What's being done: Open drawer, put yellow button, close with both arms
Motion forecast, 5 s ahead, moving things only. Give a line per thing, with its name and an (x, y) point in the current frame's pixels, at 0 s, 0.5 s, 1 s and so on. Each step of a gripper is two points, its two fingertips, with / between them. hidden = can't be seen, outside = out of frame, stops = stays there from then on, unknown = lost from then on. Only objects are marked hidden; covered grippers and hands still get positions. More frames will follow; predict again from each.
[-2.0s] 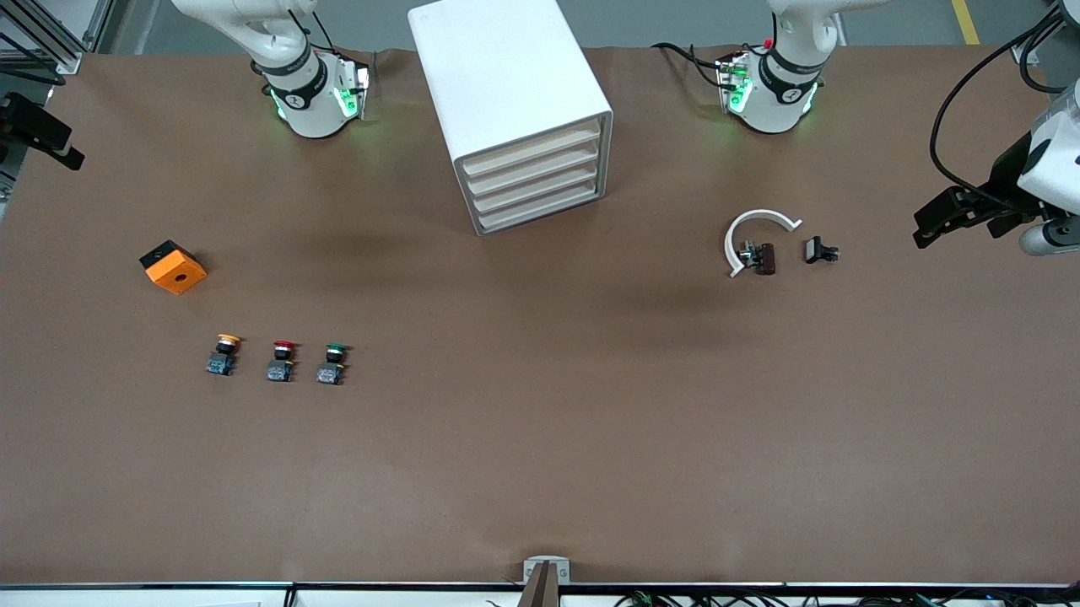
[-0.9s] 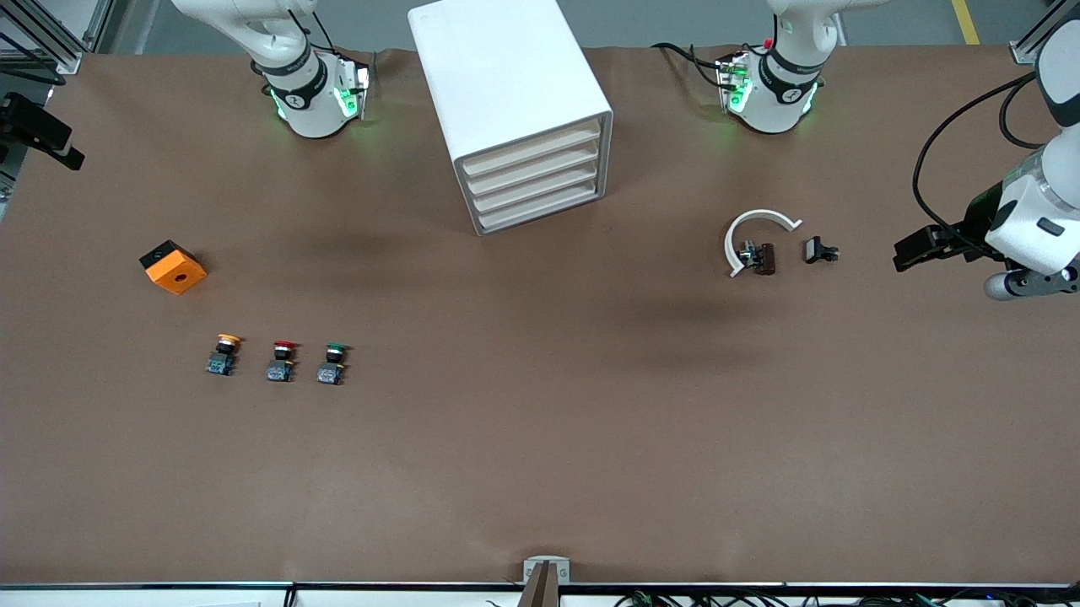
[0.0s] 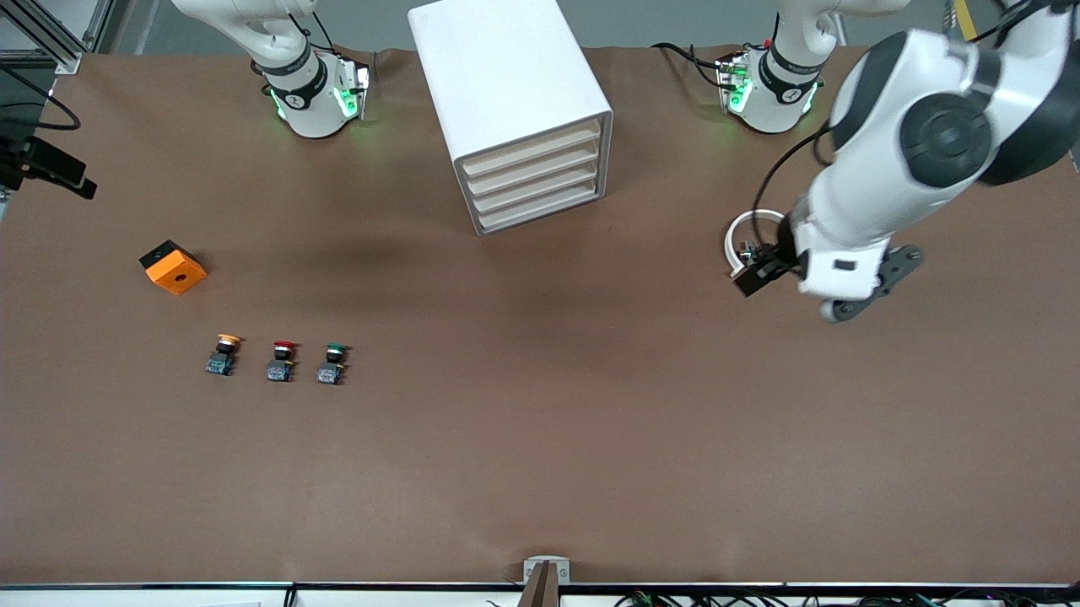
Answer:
yellow push button: (223, 354) (223, 354) (223, 354) (223, 354) (223, 354) (223, 354) (223, 354) (223, 354) (224, 344) (240, 314) (332, 289)
white drawer: (526, 125) (526, 125) (526, 125) (526, 125) (526, 125) (526, 125) (526, 125) (533, 144) (541, 166) stops
robot's left gripper: (747, 284)/(794, 248) (657, 299)/(675, 249) (594, 273)/(598, 223) (548, 246)/(549, 201) (541, 196)/(534, 156) (536, 162)/(530, 137) (535, 148)/(533, 143) (543, 165)/(542, 160) (554, 193)/(552, 187) (558, 214)/(555, 201) (571, 251)/(567, 209)
robot's right gripper: (15, 181)/(84, 189) (25, 212)/(92, 218) (40, 247)/(103, 253) (105, 307)/(157, 314) (141, 337)/(186, 345) (167, 356)/(210, 365) (193, 362)/(232, 371) (206, 361)/(233, 367) (213, 352)/(230, 356) (223, 321)/(241, 329) (321, 297)/(339, 310)

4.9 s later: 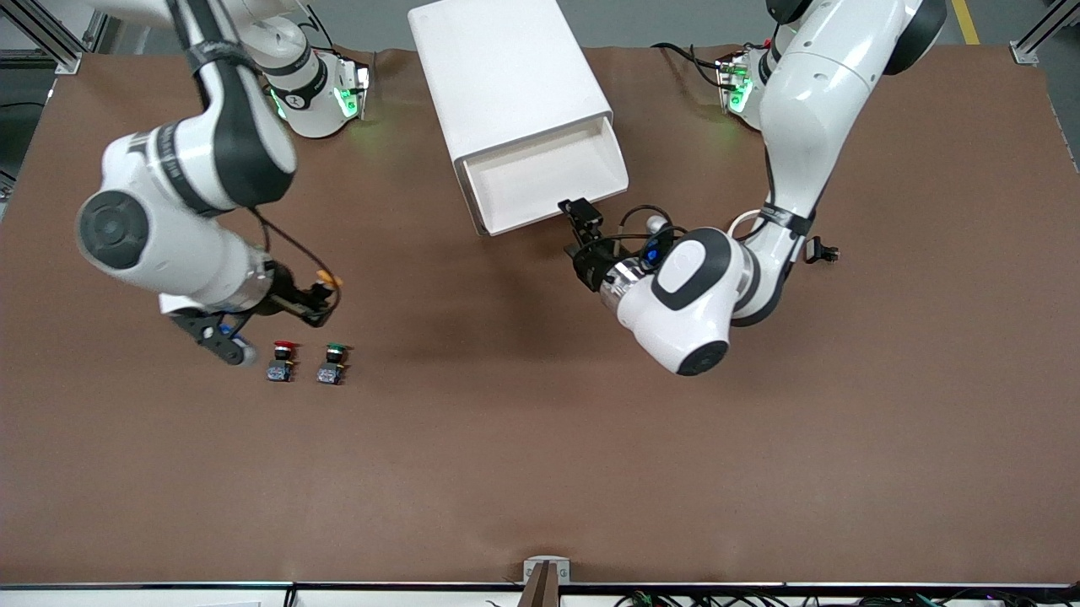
yellow push button: (317, 295) (430, 251) (509, 193) (544, 161) (568, 153) (579, 165) (579, 169) (579, 175) (579, 175) (579, 175) hidden
robot's left gripper: (567, 244)/(562, 204) (636, 282)/(648, 229) (707, 296)/(732, 240) (767, 289)/(804, 239) (786, 260)/(834, 218) (714, 261)/(769, 228) (703, 266)/(761, 241) (698, 268)/(757, 244) (694, 267)/(752, 244) (612, 292)/(667, 279) (569, 251)/(618, 244)
robot's right gripper: (306, 300)/(324, 313) (418, 257)/(436, 271) (490, 204)/(509, 217) (537, 155)/(555, 169) (555, 154)/(572, 166) (565, 167)/(582, 179) (565, 168)/(581, 181) (560, 168)/(583, 185) (553, 159)/(591, 190) (505, 172)/(551, 203) (338, 179)/(400, 205)

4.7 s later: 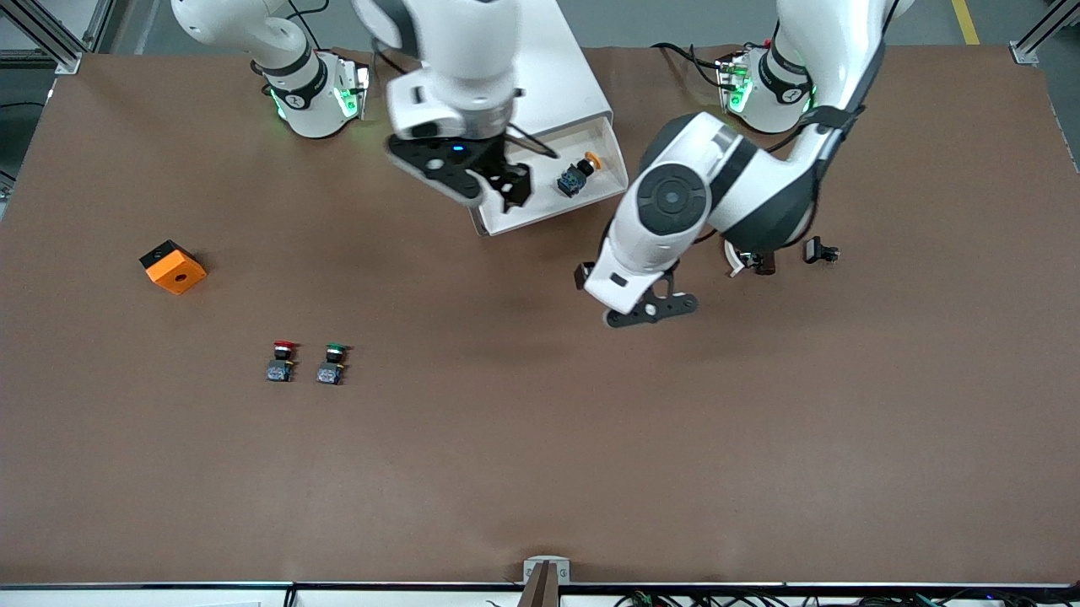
yellow push button: (579, 175) hidden hidden hidden hidden hidden hidden hidden (555, 126) stops
white drawer: (543, 172) (538, 156) (532, 141) (527, 125) stops
robot's left gripper: (592, 283)/(643, 273) (553, 230)/(602, 225) (530, 195)/(578, 192) (514, 167)/(562, 167) (511, 159)/(559, 159) (509, 156)/(556, 154) (500, 154)/(548, 151) (499, 164)/(546, 158) (565, 232)/(615, 221) (687, 309)/(740, 288) (798, 328)/(856, 305)
robot's right gripper: (450, 176)/(502, 206) (253, 189)/(319, 210) (86, 216)/(159, 224) (70, 226)/(140, 234) (79, 232)/(148, 238) (32, 225)/(104, 229) outside/(70, 189) outside/(66, 160) outside/(71, 150) outside/(63, 151) outside/(61, 156)

